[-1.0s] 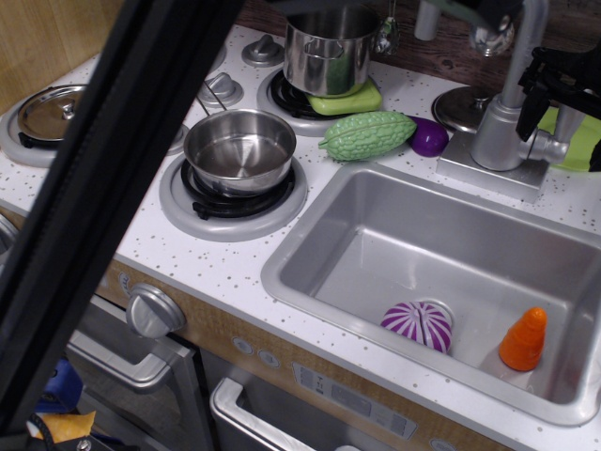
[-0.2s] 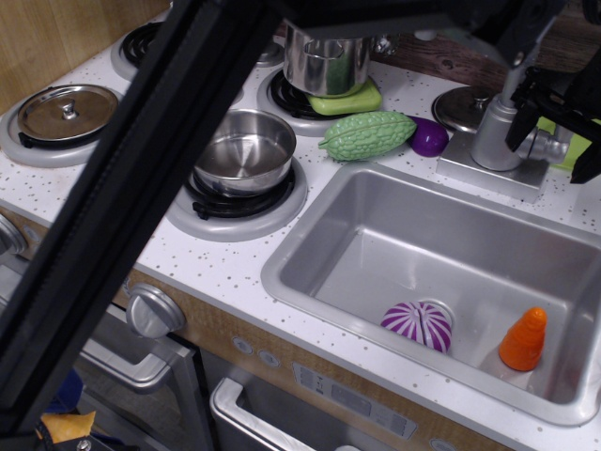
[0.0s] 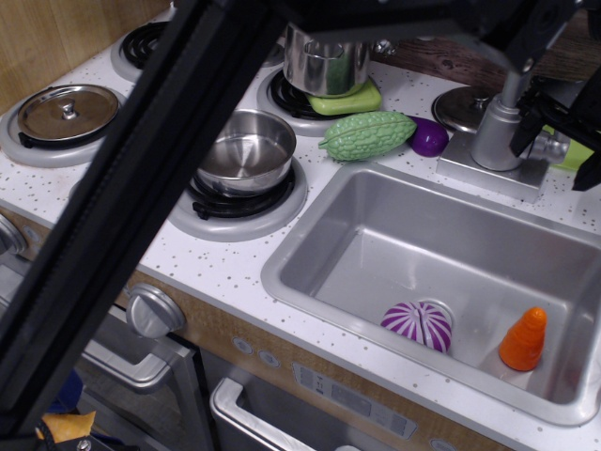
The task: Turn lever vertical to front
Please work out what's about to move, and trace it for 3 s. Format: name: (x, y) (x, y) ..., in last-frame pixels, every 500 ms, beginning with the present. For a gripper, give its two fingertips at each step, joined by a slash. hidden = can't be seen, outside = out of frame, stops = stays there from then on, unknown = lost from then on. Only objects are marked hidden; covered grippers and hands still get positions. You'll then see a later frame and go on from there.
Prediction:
silver faucet lever: (566, 127) (566, 127) (566, 127) (566, 128) (562, 136) (558, 146) (553, 159)
black gripper: (516, 155)/(578, 189) (542, 107)/(599, 136) (545, 98)/(599, 122) (549, 111)/(589, 131) (546, 128)/(581, 141) (539, 148)/(575, 159) (532, 171)/(568, 180)

